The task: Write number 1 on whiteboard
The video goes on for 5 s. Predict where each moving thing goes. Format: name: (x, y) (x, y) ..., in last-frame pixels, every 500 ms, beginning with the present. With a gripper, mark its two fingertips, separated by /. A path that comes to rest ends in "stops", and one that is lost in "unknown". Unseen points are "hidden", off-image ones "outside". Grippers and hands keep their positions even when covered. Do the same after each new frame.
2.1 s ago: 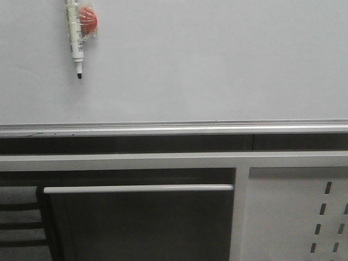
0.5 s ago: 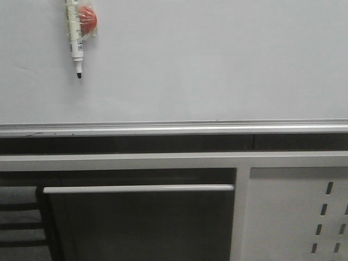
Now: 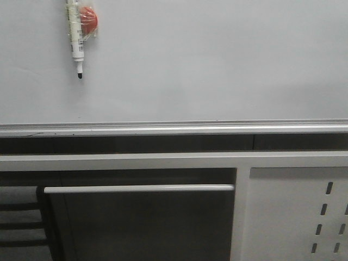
white marker with taped red magnet: (76, 21) (76, 21) (76, 21) (76, 21) (77, 21) (78, 22) (79, 21) (121, 29) (200, 47) (247, 58) (246, 57)
black gripper: outside outside (68, 0)/(49, 5) (76, 3)/(53, 4) (81, 15)/(67, 17) (83, 21)/(70, 22) (85, 25)/(72, 25) (128, 40)/(115, 38) (207, 65)/(192, 60) (253, 82)/(237, 74) (245, 70)/(224, 64)

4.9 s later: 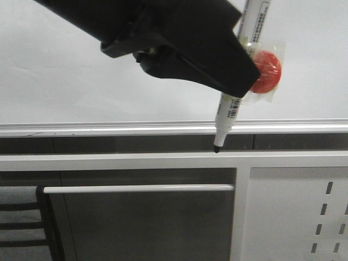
white marker with taped red magnet: (247, 61) (241, 39) (294, 7) hidden hidden (257, 0) (262, 16) (269, 44) (237, 8) (221, 1) (218, 0)
black gripper: (251, 84)/(236, 76) (222, 13)/(174, 14) outside outside outside outside outside outside (245, 9)/(194, 9) (243, 14)/(208, 11) (232, 12)/(211, 10)

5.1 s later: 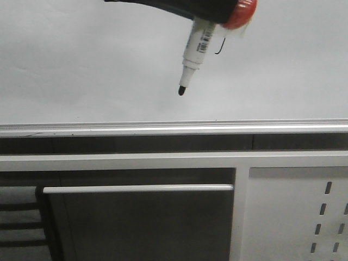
white marker with taped red magnet: (217, 0) (141, 0) (83, 0) (100, 0) (106, 0) stops
black gripper: (229, 11)/(211, 10) outside outside (115, 2)/(99, 3) outside outside outside outside outside outside outside

